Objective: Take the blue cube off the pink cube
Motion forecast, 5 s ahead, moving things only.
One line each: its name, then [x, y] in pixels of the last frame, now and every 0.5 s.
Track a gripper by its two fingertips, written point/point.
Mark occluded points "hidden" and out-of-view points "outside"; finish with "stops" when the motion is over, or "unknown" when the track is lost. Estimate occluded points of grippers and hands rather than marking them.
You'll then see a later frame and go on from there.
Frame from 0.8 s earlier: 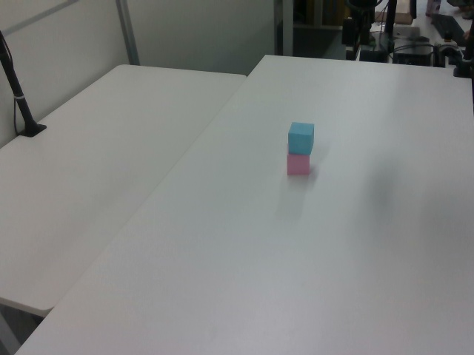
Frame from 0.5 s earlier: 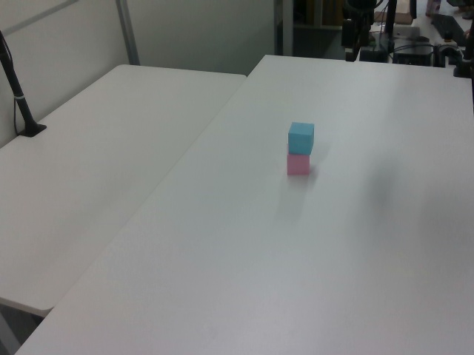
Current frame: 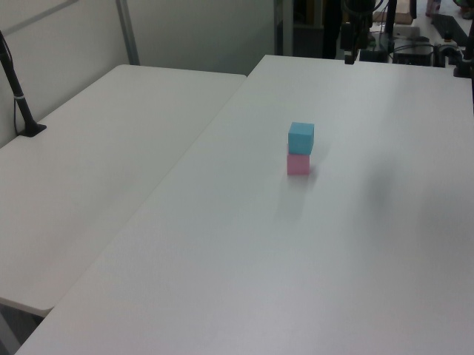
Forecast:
blue cube: [301, 138] [301, 138] [301, 138] [301, 138] [301, 140] [301, 136] [328, 112] [359, 116] [372, 149] [369, 164] [370, 163]
gripper: [362, 49]/[349, 63] [361, 50]/[349, 65] [340, 72]/[329, 88] [316, 96]/[306, 113] [305, 125]/[297, 143] [302, 129]/[297, 141] [322, 97]/[319, 107] [365, 107]/[366, 116] [370, 151]/[369, 162] [367, 155]/[365, 169] [367, 121]/[363, 138]

